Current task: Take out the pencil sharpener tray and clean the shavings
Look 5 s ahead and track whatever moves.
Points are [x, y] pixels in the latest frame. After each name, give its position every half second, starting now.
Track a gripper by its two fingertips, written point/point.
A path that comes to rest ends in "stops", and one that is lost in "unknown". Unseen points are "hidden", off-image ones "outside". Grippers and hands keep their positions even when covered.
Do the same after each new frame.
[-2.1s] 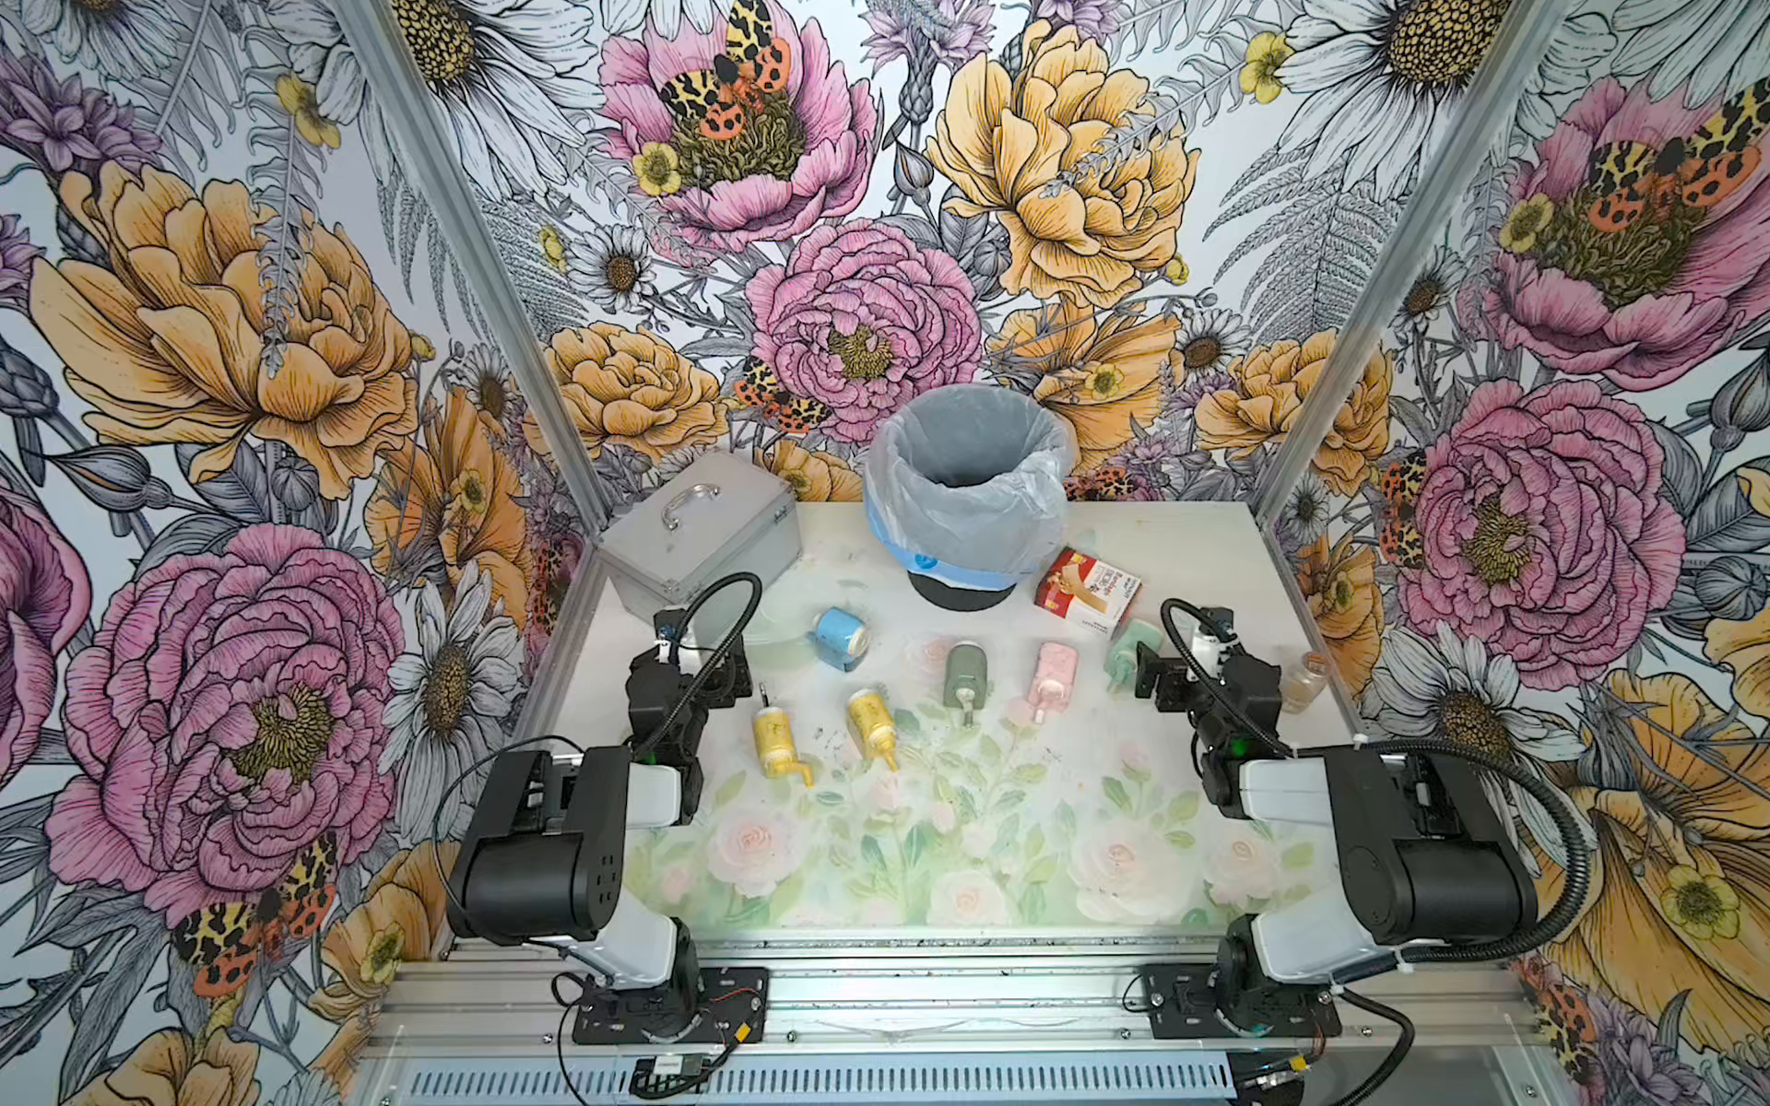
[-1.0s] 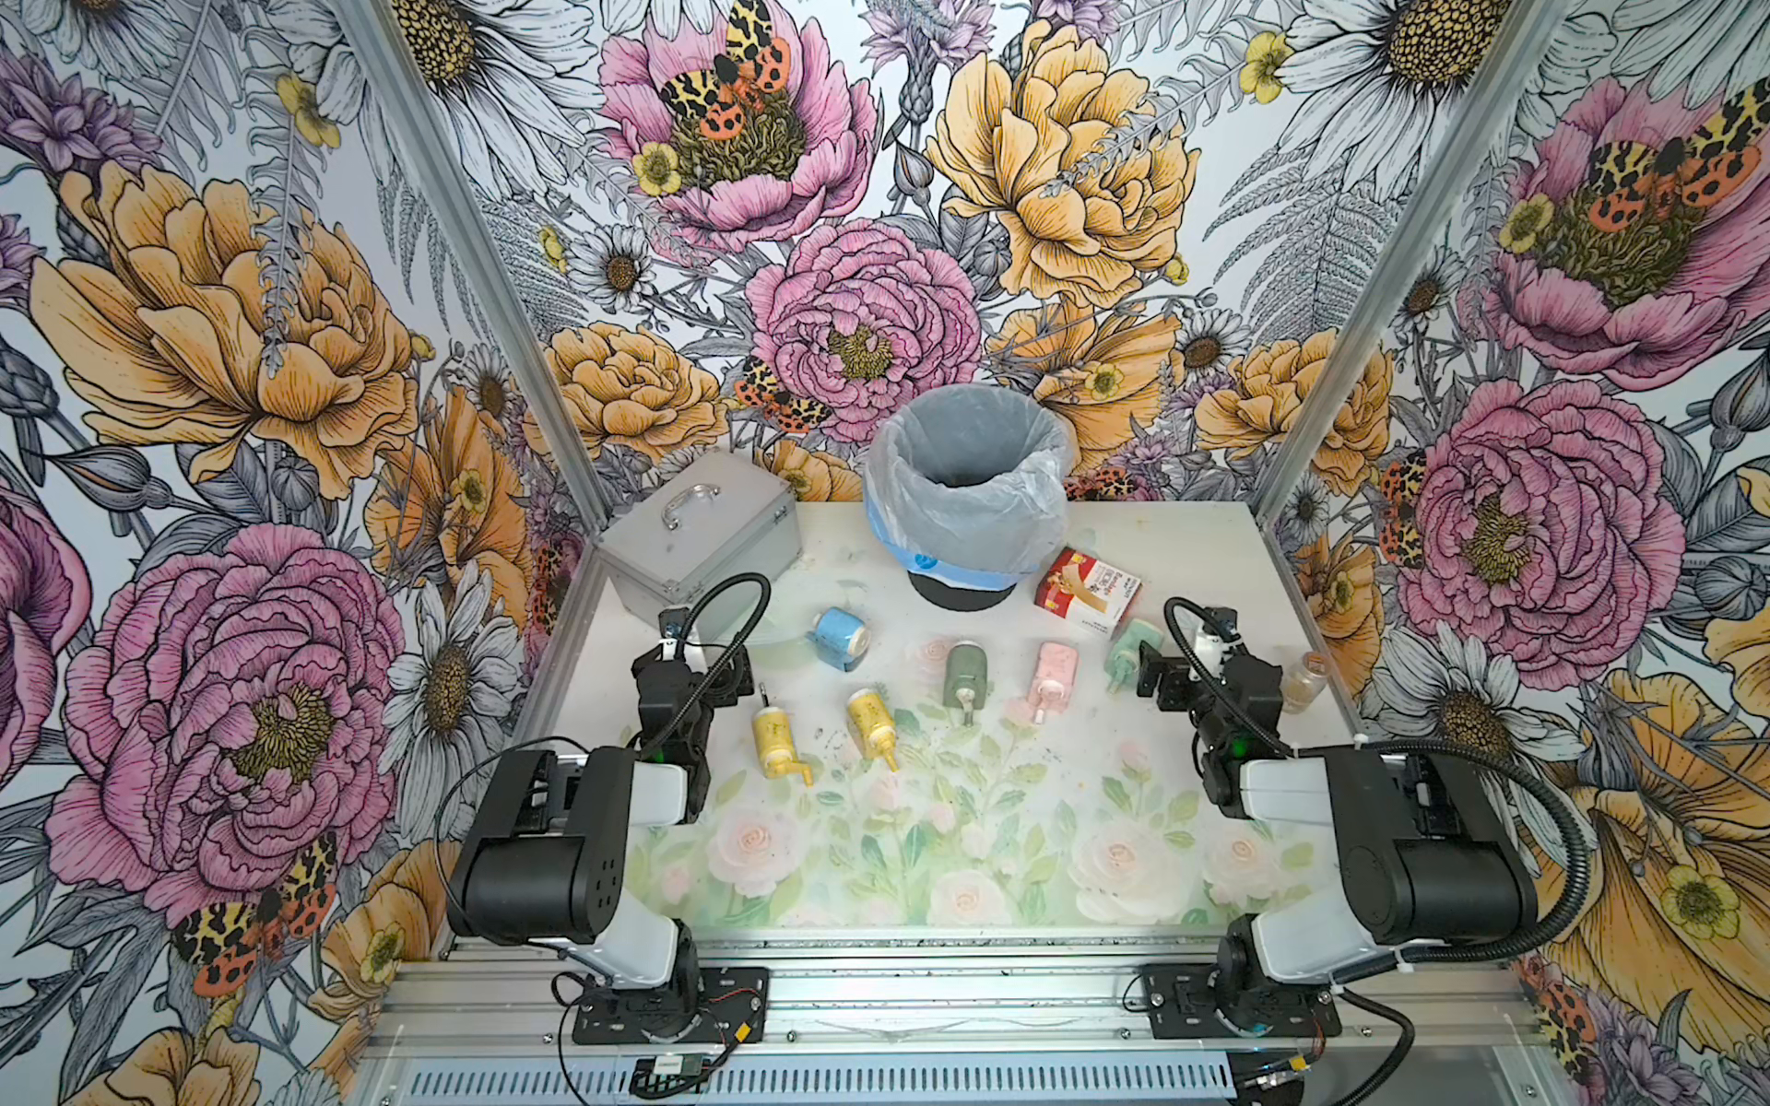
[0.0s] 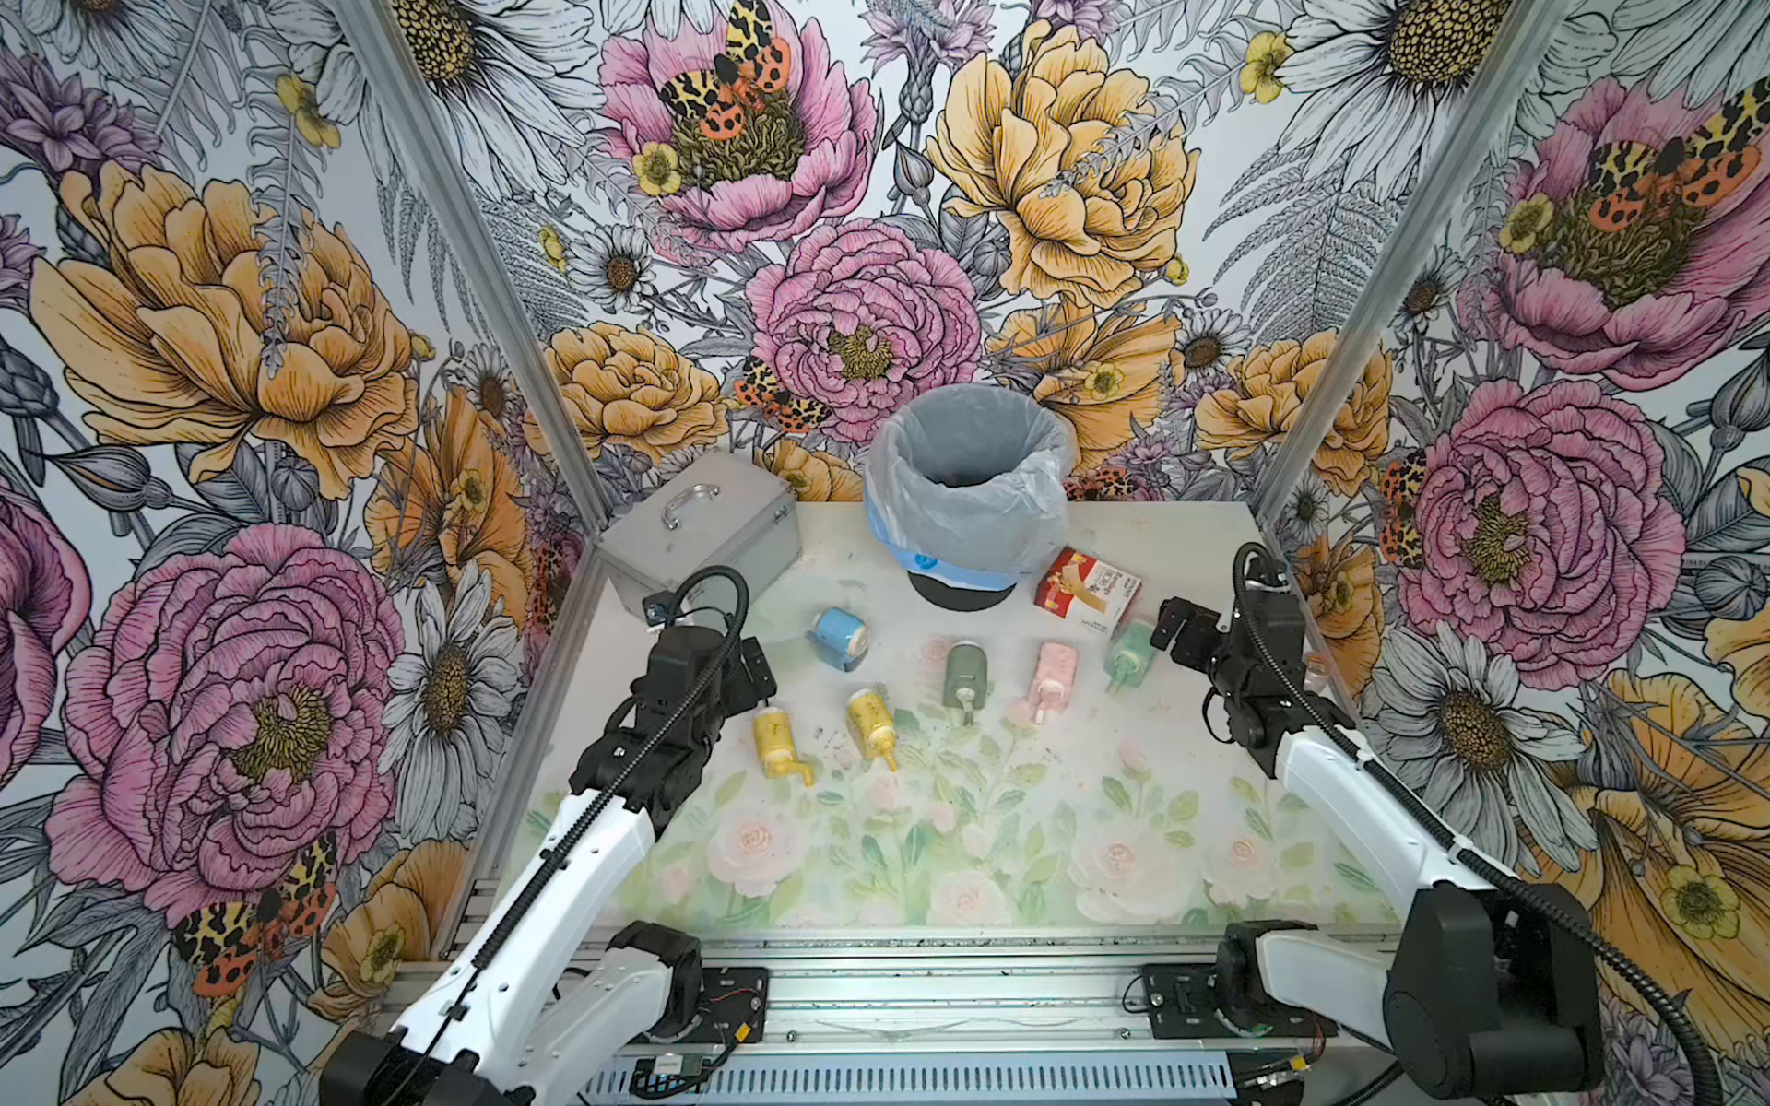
yellow pencil sharpener: [777, 741] hidden hidden hidden hidden hidden hidden hidden [917, 595] [924, 603] [929, 628]
robot's left gripper: [681, 673]/[754, 647] [716, 746]/[787, 718] [732, 756]/[801, 729] [743, 765]/[809, 742] [752, 756]/[810, 740] [760, 755]/[794, 746] [760, 733]/[795, 725] [828, 636]/[860, 637] [913, 598]/[935, 604] [925, 613]/[938, 618] [935, 642]/[946, 648]
robot's right gripper: [1166, 604]/[1234, 629] [1144, 615]/[1209, 642] [1148, 609]/[1212, 637] [1142, 628]/[1204, 656] [1140, 628]/[1202, 656] [1137, 630]/[1199, 657] [1132, 633]/[1193, 660] [1104, 621]/[1158, 639] [1076, 600]/[1118, 609] [1038, 606]/[1068, 614] [999, 641]/[1007, 636]

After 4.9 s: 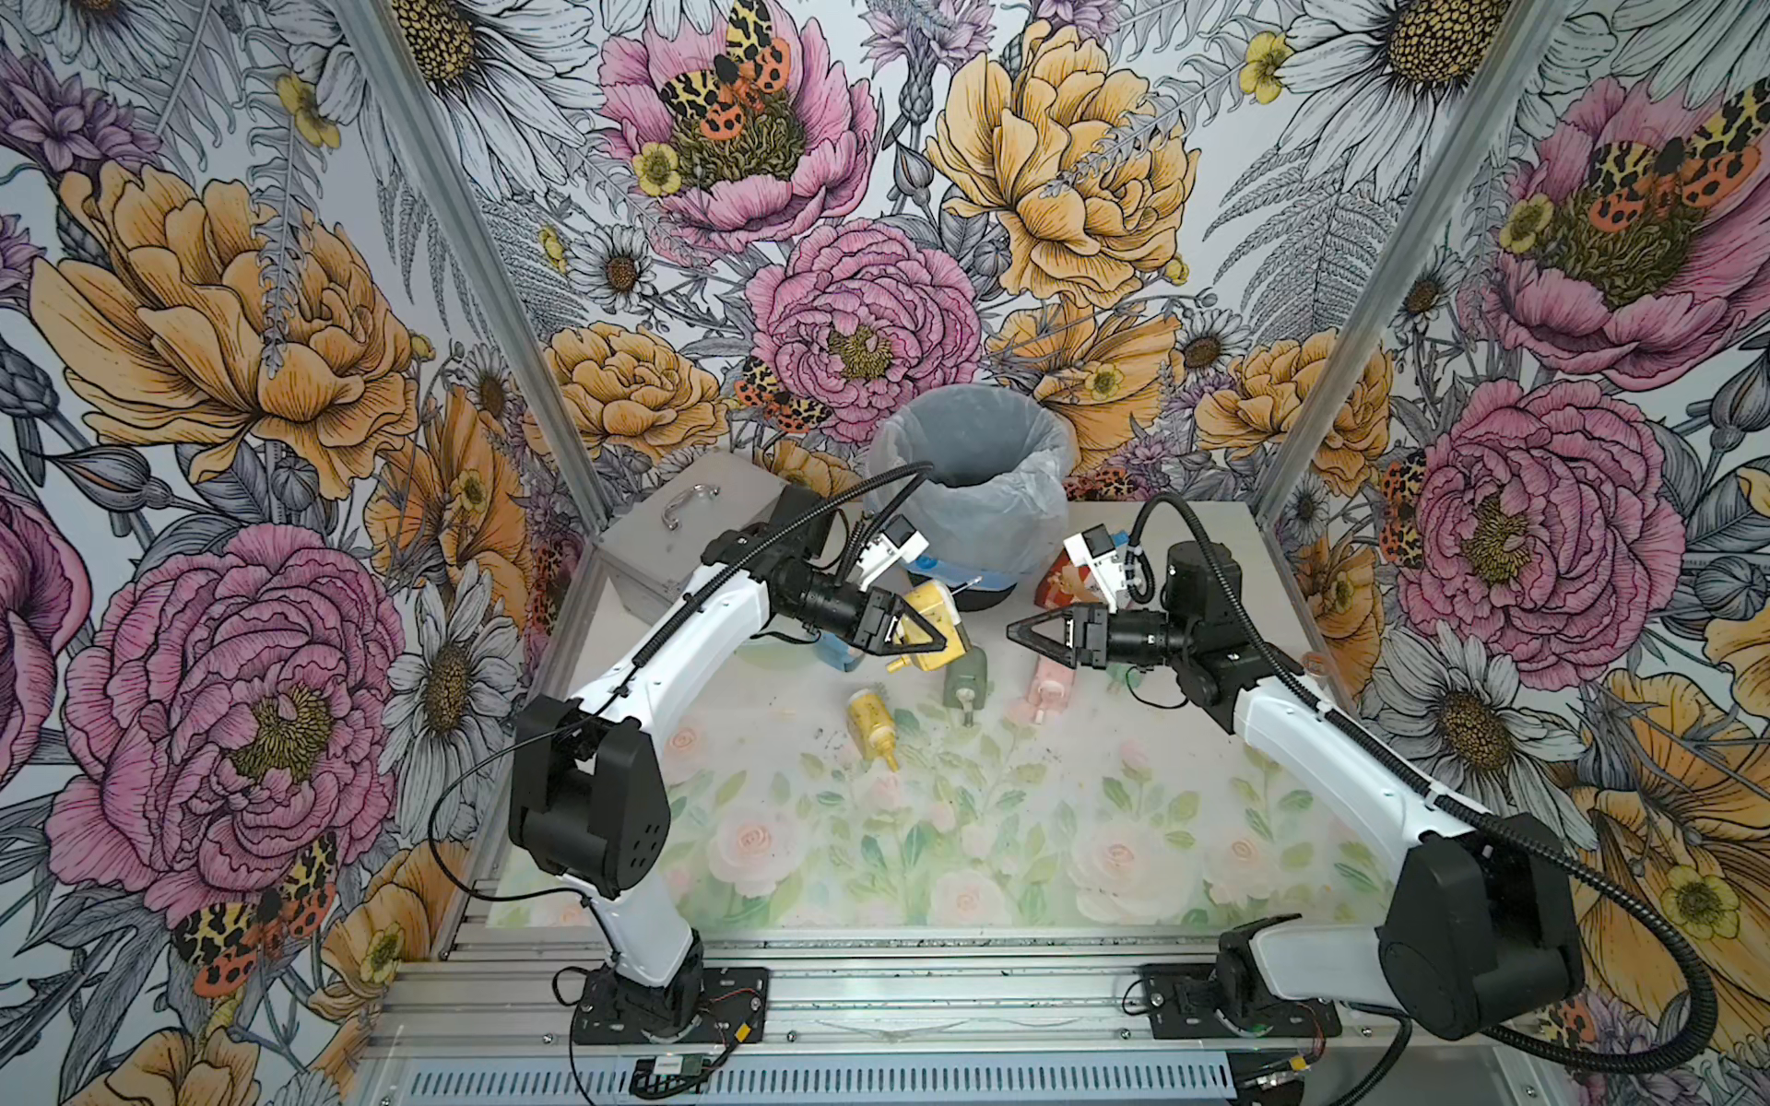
yellow pencil sharpener: [926, 625] [940, 641] [946, 653] [948, 660] [947, 664] [946, 664] [947, 664] [941, 655] [928, 641] [911, 630] [887, 625]
robot's left gripper: [931, 640]/[943, 644] [952, 655]/[956, 663] [960, 666]/[962, 677] [968, 674]/[968, 686] [967, 677]/[966, 691] [967, 677]/[965, 692] [967, 675]/[966, 690] [968, 669]/[966, 685] [964, 662]/[962, 678] [932, 644]/[933, 657] [905, 633]/[911, 651]
robot's right gripper: [1008, 630]/[1019, 627] [995, 652]/[995, 638] [991, 673]/[989, 655] [986, 672]/[983, 653] [980, 677]/[975, 659] [975, 678]/[971, 665] [981, 674]/[977, 661] [985, 669]/[981, 656] [989, 660]/[985, 646] [1015, 635]/[1015, 622] [1020, 625]/[1023, 612]

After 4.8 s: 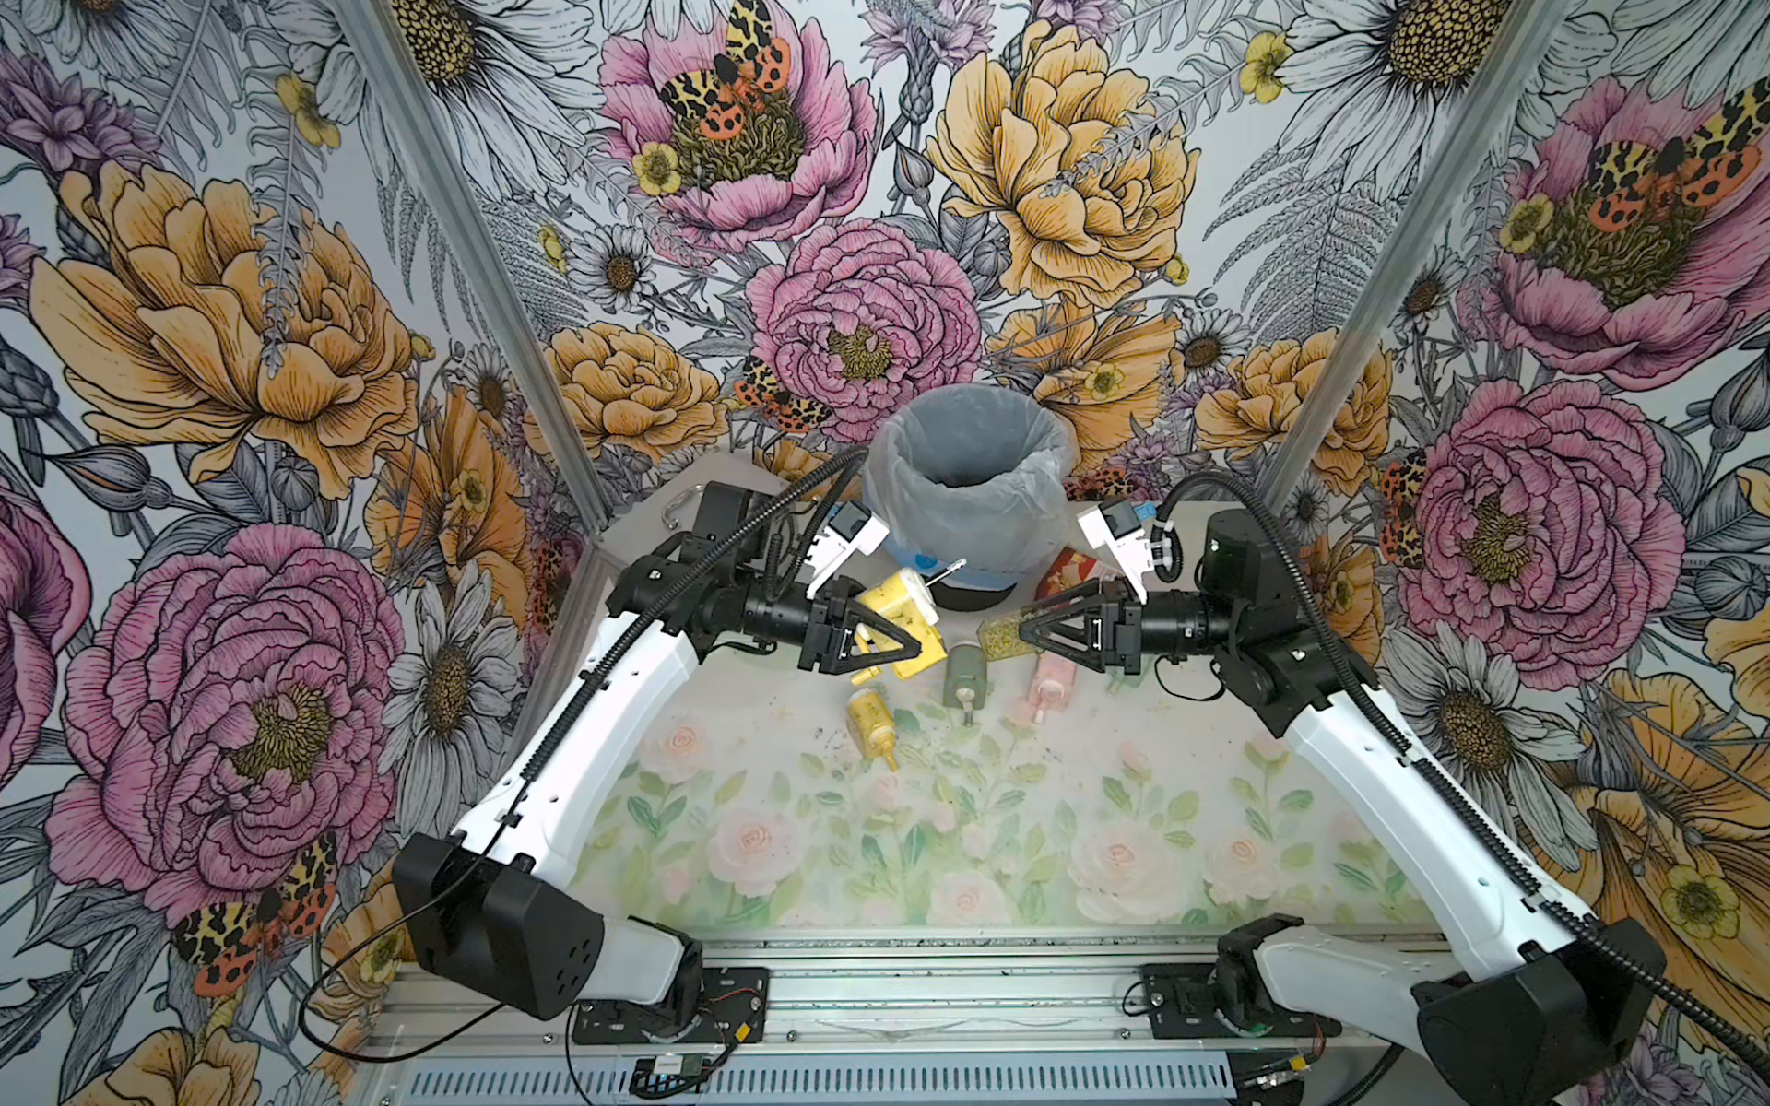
yellow pencil sharpener: [896, 625] [873, 625] [847, 623] [806, 611] [766, 600] [758, 597] [755, 594] [746, 626] hidden hidden hidden
translucent yellow shavings tray: [1007, 639] [1007, 610] [1004, 578] [989, 535] [973, 492] [976, 448] [985, 429] [983, 432] [973, 424] [957, 403] [945, 395]
robot's left gripper: [915, 633]/[917, 649] [884, 635]/[899, 652] [845, 627]/[870, 643] [790, 612]/[821, 619] [753, 612]/[787, 616] [741, 612]/[776, 615] [738, 612]/[773, 614] [739, 651]/[773, 646] [741, 672]/[775, 664] [739, 688]/[773, 680] [739, 687]/[773, 678]
robot's right gripper: [1020, 630]/[1022, 616] [1020, 610]/[1026, 597] [1016, 568]/[1025, 558] [1000, 522]/[1012, 517] [985, 482]/[997, 482] [986, 433]/[999, 439] [987, 408]/[1000, 423] [996, 398]/[1008, 419] [977, 408]/[986, 435] [966, 385]/[968, 417] [962, 368]/[951, 403]

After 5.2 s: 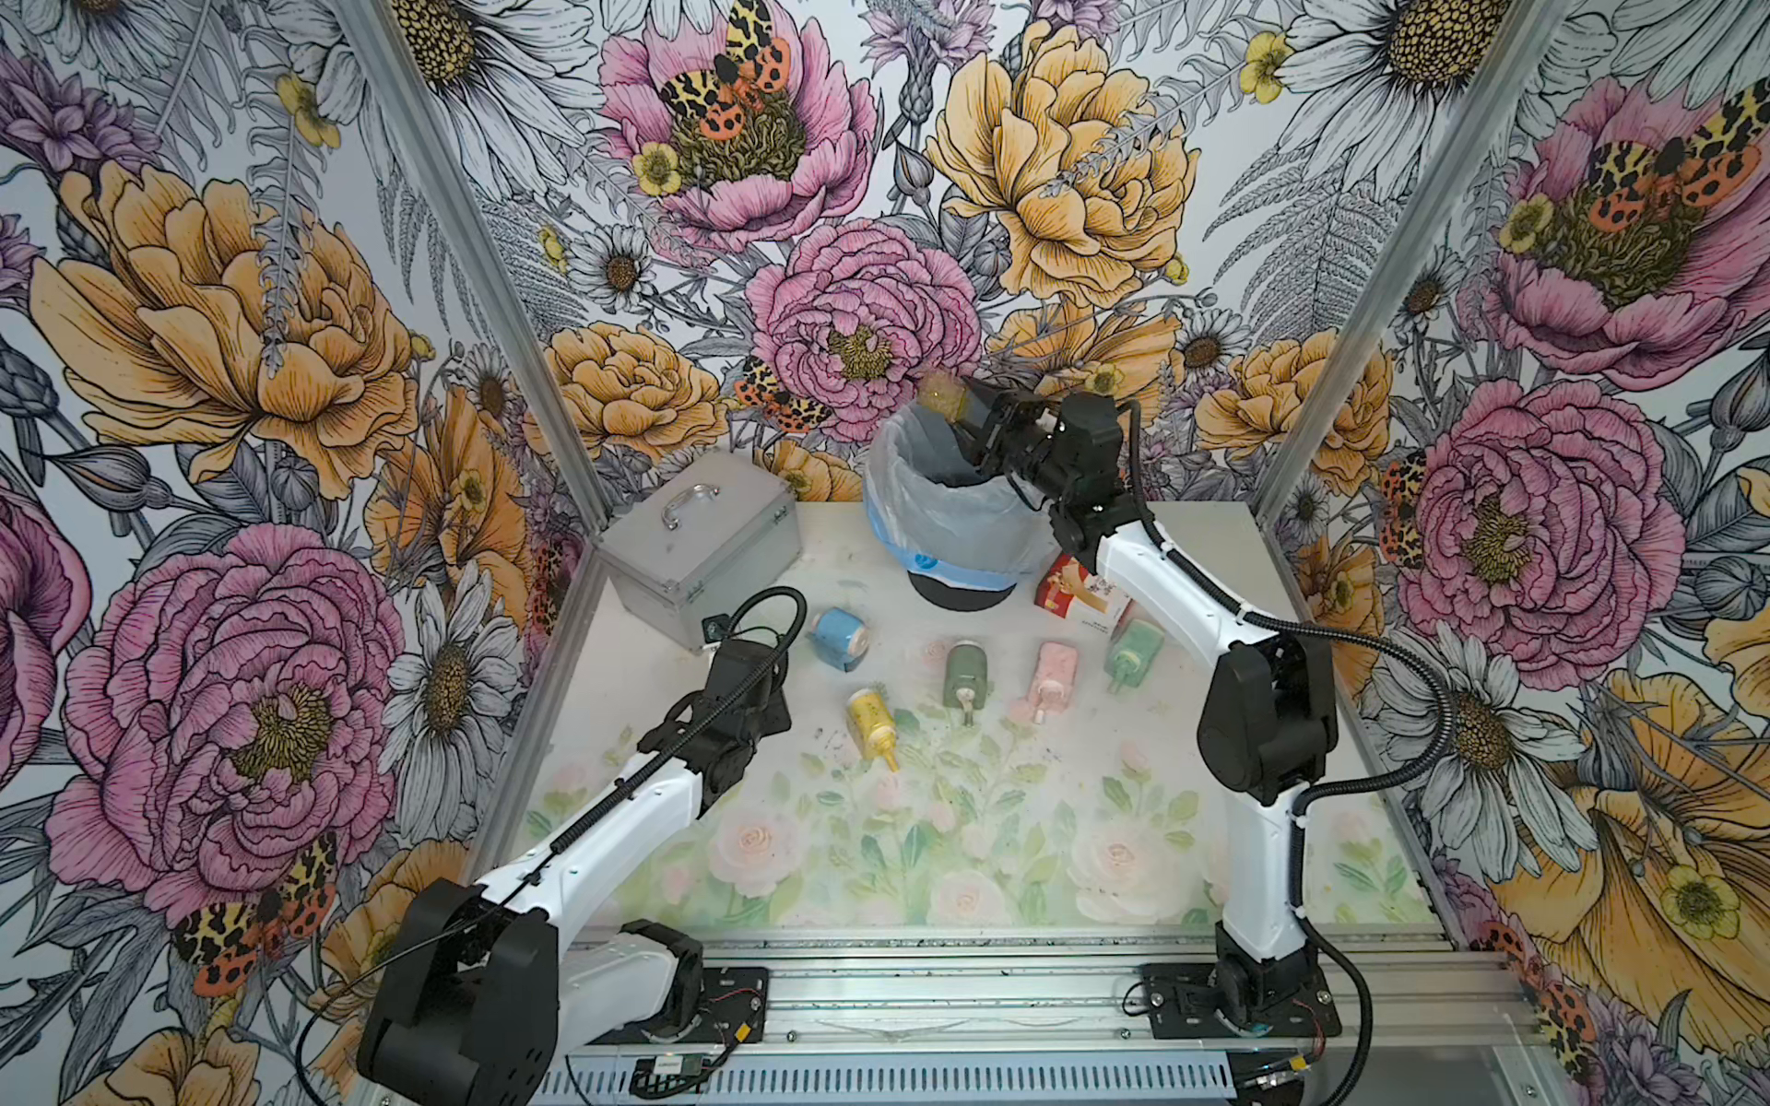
translucent yellow shavings tray: [940, 395] [941, 409] [943, 422] [946, 434] [966, 453] [1007, 492] [1039, 534] [1060, 564] [1083, 603] hidden hidden
robot's left gripper: [736, 696]/[770, 687] [742, 703]/[776, 694] [726, 708]/[759, 698] [721, 708]/[753, 697] [719, 679]/[749, 665] [725, 694]/[755, 681] [726, 694]/[758, 679] [726, 696]/[765, 679] [714, 685]/[758, 664] [678, 696]/[745, 664] [672, 679]/[745, 650]
robot's right gripper: [962, 376]/[948, 409] [966, 377]/[950, 409] [963, 406]/[949, 438] [960, 407]/[954, 439] [973, 425]/[982, 447] [1019, 478]/[1037, 491] [1043, 522]/[1066, 532] [1055, 555]/[1080, 562] [1065, 595]/[1091, 601] [1085, 634]/[1114, 640] [1114, 685]/[1147, 691]

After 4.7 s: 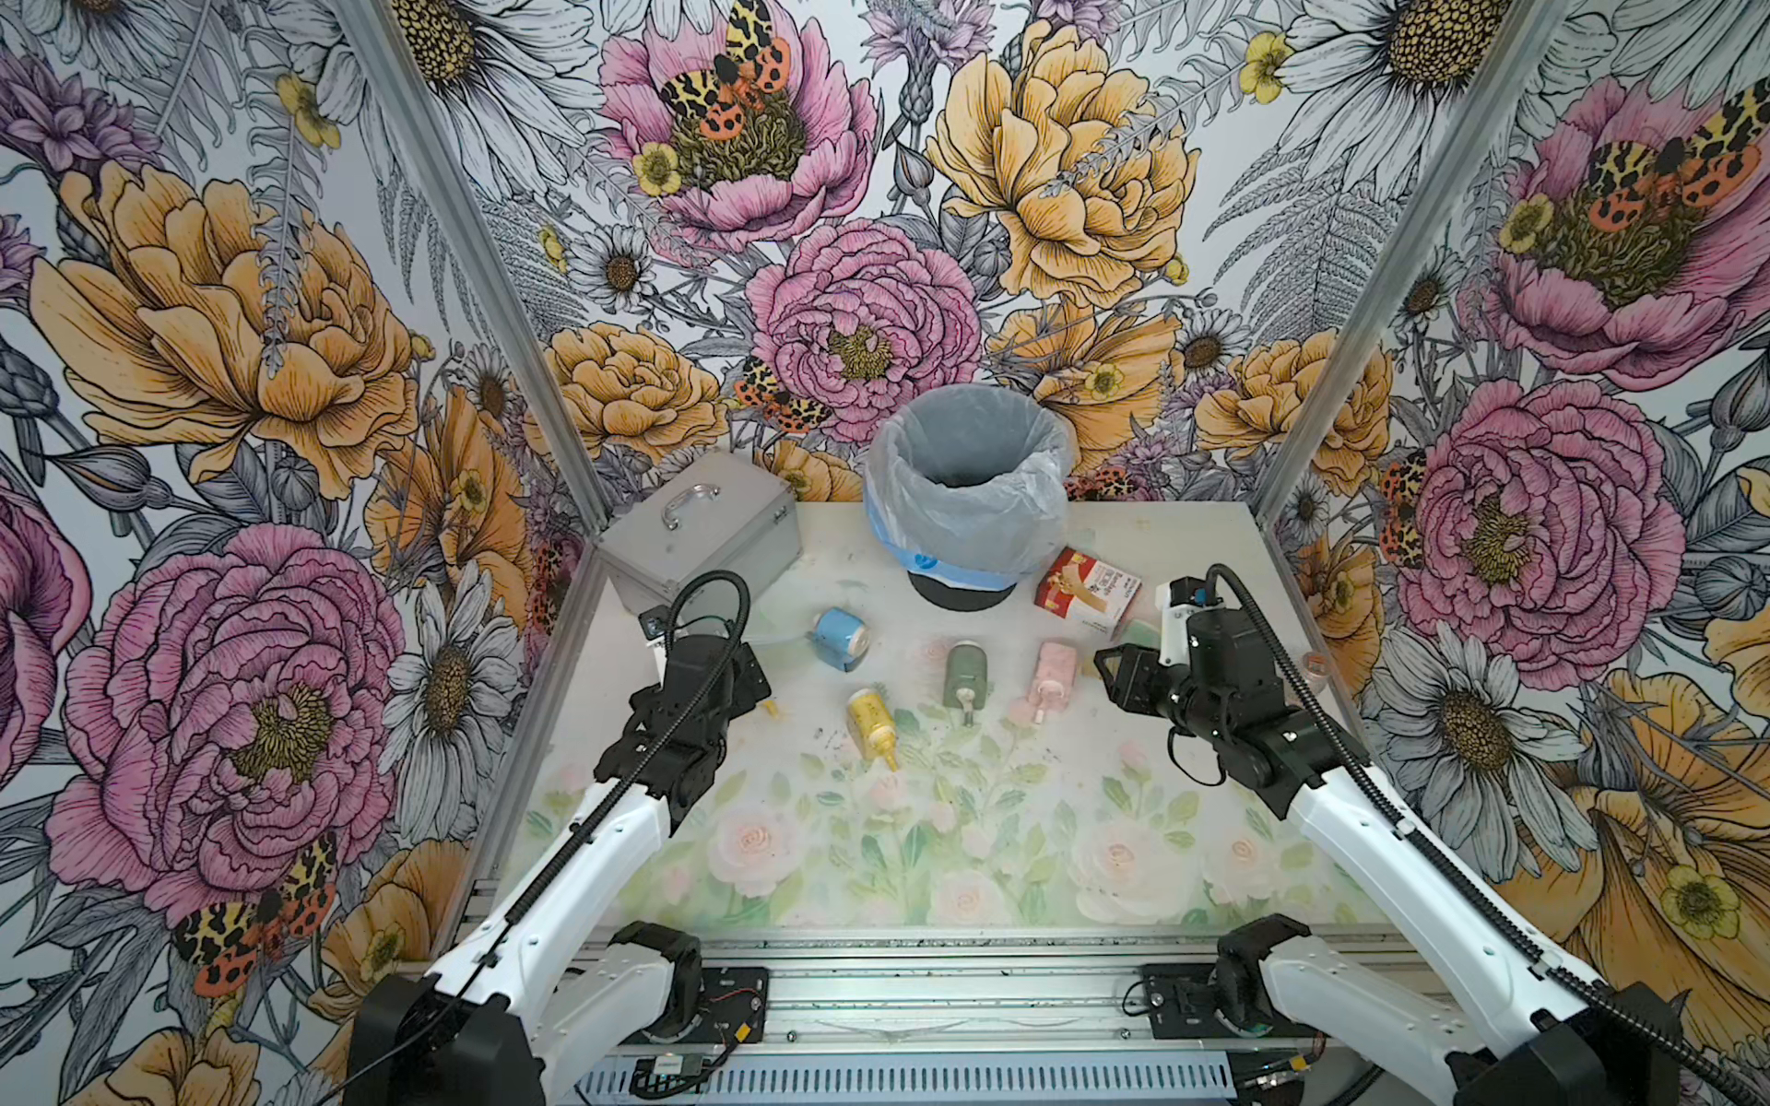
robot's left gripper: [670, 687]/[741, 656] [675, 687]/[747, 659] [697, 671]/[767, 647] [721, 663]/[788, 642] [732, 661]/[793, 635] [758, 645]/[817, 622] [775, 627]/[835, 605] [777, 613]/[839, 595] [786, 617]/[848, 600] [791, 602]/[856, 594] [802, 605]/[865, 624]
robot's right gripper: [1098, 656]/[1129, 662] [1131, 699]/[1165, 706] [1143, 732]/[1175, 743] [1151, 725]/[1183, 739] [1138, 736]/[1170, 748] [1129, 727]/[1161, 738] [1116, 738]/[1148, 749] [1122, 749]/[1155, 764] [1117, 760]/[1162, 782] [1126, 739]/[1175, 761] [1110, 719]/[1163, 729]

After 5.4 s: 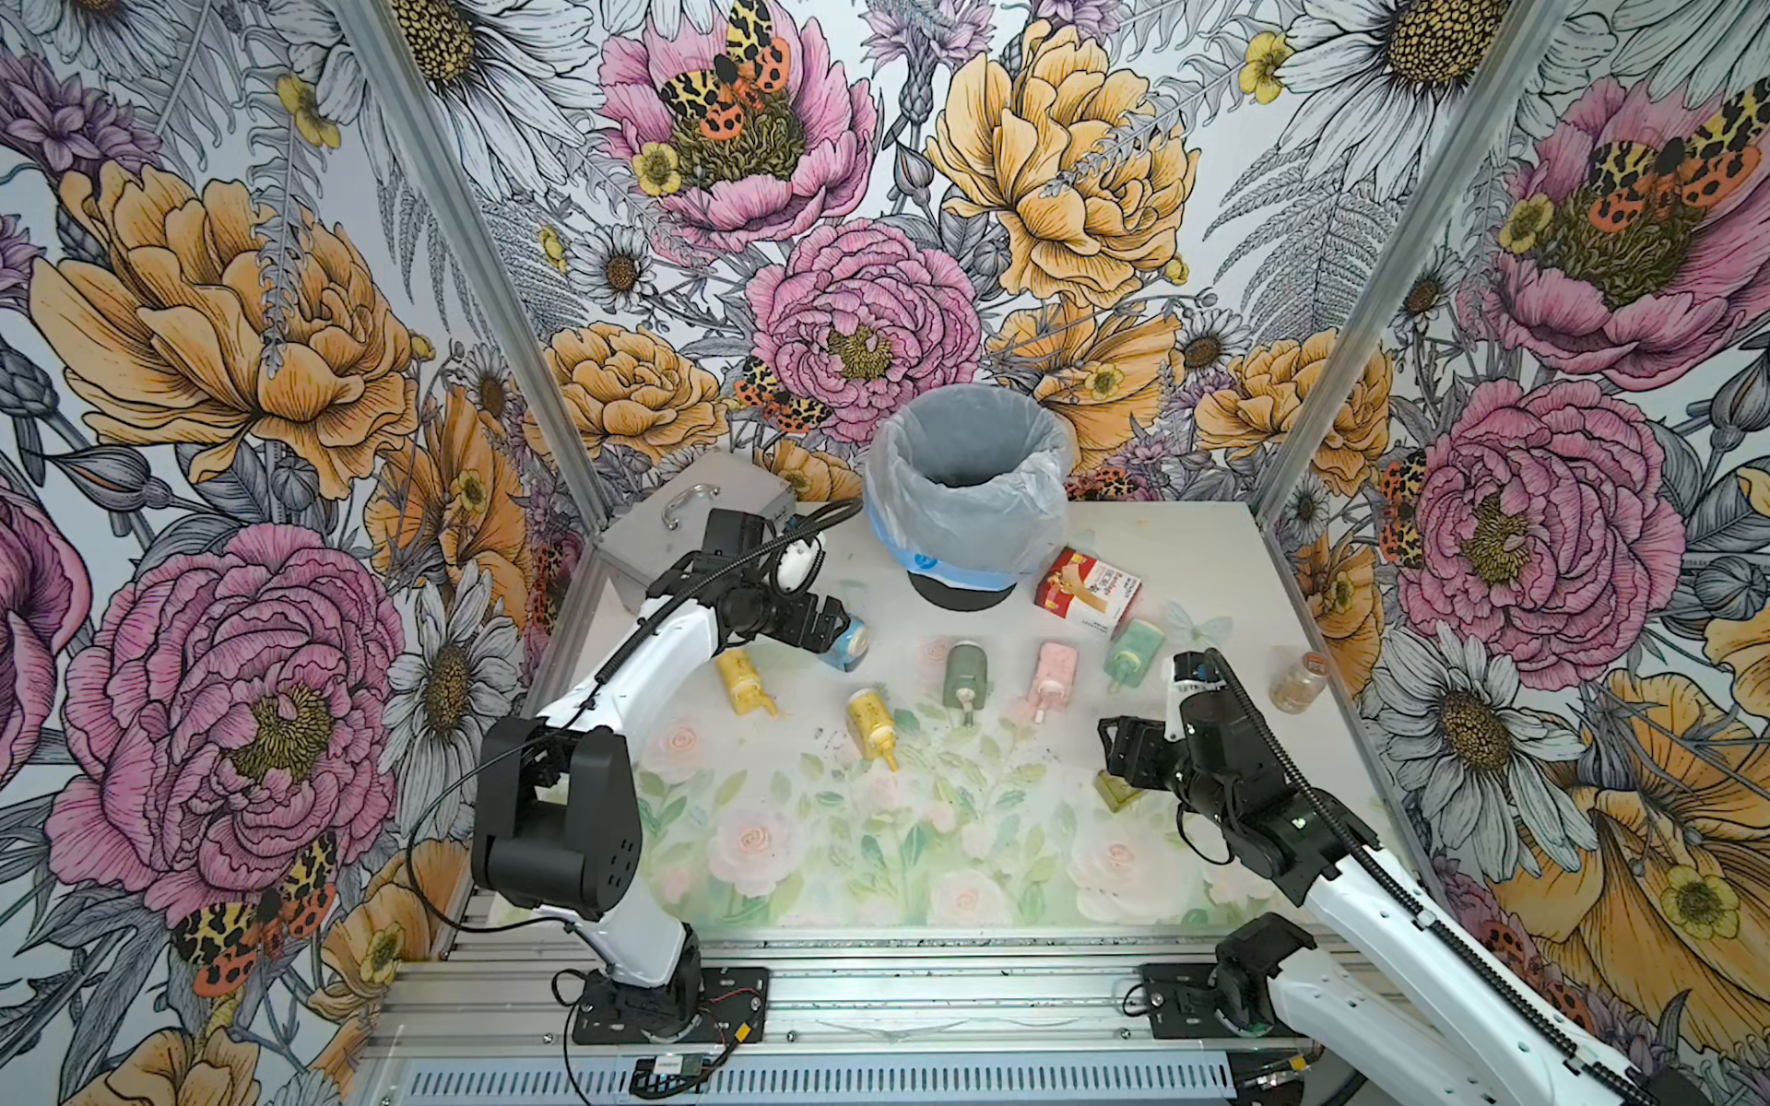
robot's left gripper: [793, 604]/[848, 625] [803, 616]/[854, 637] [800, 620]/[850, 643] [813, 618]/[862, 642] [816, 627]/[865, 646] [816, 657]/[863, 669] [811, 653]/[862, 667] [809, 614]/[856, 644] [820, 609]/[854, 647] [828, 625]/[849, 669] [832, 614]/[848, 661]

